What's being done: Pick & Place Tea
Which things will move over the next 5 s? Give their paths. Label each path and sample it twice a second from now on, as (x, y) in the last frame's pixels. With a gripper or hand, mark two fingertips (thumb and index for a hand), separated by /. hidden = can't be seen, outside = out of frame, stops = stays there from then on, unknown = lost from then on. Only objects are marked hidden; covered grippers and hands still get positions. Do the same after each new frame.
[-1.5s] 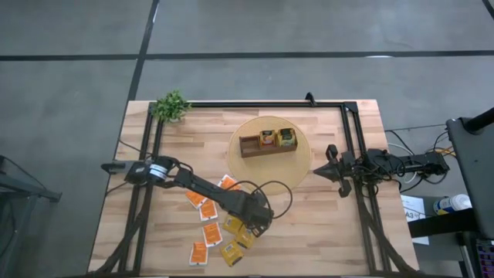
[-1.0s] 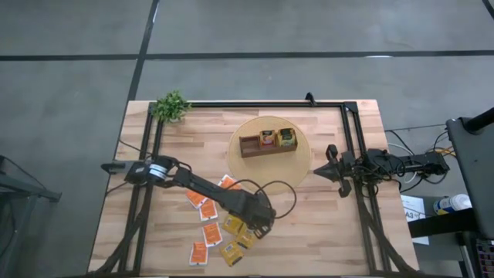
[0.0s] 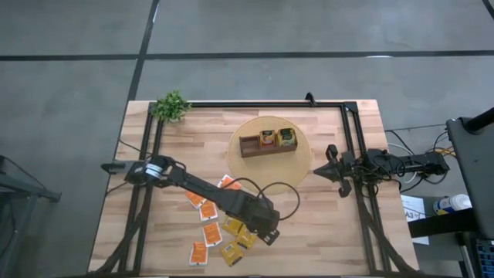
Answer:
yellow tea bag: (252, 226) hidden hidden hidden (252, 226) (252, 226) (252, 225) hidden (261, 192) (268, 164) (270, 138)
robot's left gripper: (259, 226)/(267, 232) (256, 221)/(264, 227) (259, 222)/(260, 232) (258, 220)/(255, 231) (259, 212)/(253, 225) (257, 213)/(251, 225) (253, 220)/(253, 221) (255, 214)/(255, 214) (257, 190)/(257, 190) (264, 166)/(264, 166) (269, 137)/(269, 137)

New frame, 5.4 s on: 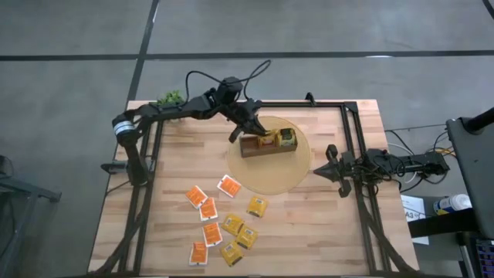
human hand: outside (222, 276)/(215, 276) (228, 276)/(219, 272) (234, 276)/(226, 268) (239, 276)/(229, 265) (239, 276)/(229, 263) (239, 276)/(230, 262) (236, 275)/(227, 260) (233, 274)/(224, 257) (231, 271)/(222, 256) (230, 271)/(221, 256)

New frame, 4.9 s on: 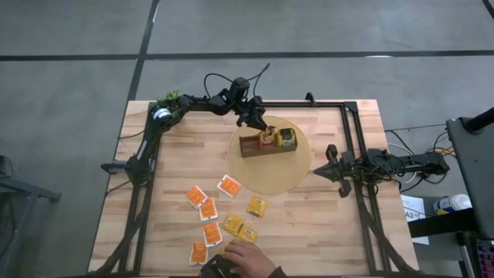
human hand: (230, 271)/(222, 256) (229, 272)/(221, 257) (229, 273)/(221, 258) (228, 276)/(220, 268) outside outside outside outside outside outside outside
robot's left gripper: (267, 129)/(265, 129) (267, 129)/(265, 129) (267, 128)/(266, 129) (268, 126)/(266, 126) (268, 135)/(267, 135) (265, 148)/(265, 148) (260, 167)/(260, 167) (254, 187)/(254, 187) (255, 201)/(252, 209) (258, 195)/(254, 209) (255, 199)/(251, 212)

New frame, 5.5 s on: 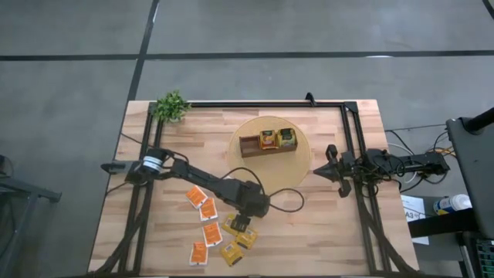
robot's left gripper: (253, 206)/(249, 218) (254, 204)/(251, 216) (252, 210)/(252, 210) (253, 212)/(253, 213) (257, 212)/(255, 220) (255, 218)/(253, 226) (257, 214)/(255, 222) (257, 216)/(255, 224) (255, 213)/(253, 221) (256, 210)/(253, 218) (257, 206)/(252, 219)

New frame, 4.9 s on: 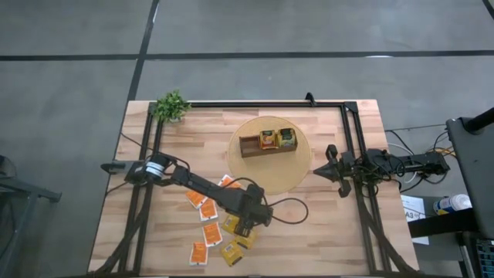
yellow tea bag: hidden hidden hidden hidden (270, 170) (271, 156) (269, 144) (267, 141) stops
human hand: outside outside outside outside outside outside outside (246, 276)/(245, 265) (242, 276)/(238, 261) (242, 273)/(236, 255) (245, 270)/(240, 252)
robot's left gripper: (257, 207)/(252, 219) (256, 206)/(251, 219) (256, 207)/(253, 216) (253, 207)/(253, 208) (259, 187)/(259, 187) (267, 163)/(267, 163) (265, 148)/(265, 148) (261, 140)/(261, 140) (263, 132)/(263, 132) (263, 128)/(263, 128) (264, 133)/(264, 133)

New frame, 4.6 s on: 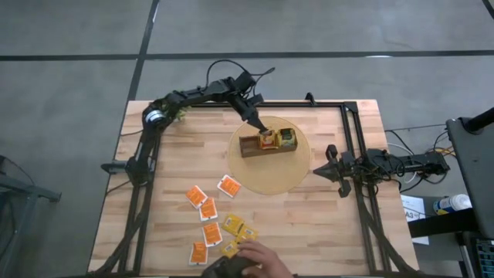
human hand: (242, 272)/(237, 253) (246, 270)/(241, 251) (247, 267)/(243, 250) (248, 265)/(243, 249) (249, 266)/(243, 249) (249, 268)/(245, 251) (250, 271)/(246, 253) (251, 274)/(248, 256) outside outside outside
robot's left gripper: (264, 129)/(264, 129) (264, 133)/(264, 133) (265, 135)/(265, 135) (265, 135)/(265, 135) (265, 135)/(266, 135) (266, 136)/(267, 135) (267, 136)/(268, 135) (269, 132)/(270, 131) (269, 130)/(270, 131) (269, 129)/(270, 132) (271, 138)/(271, 142)

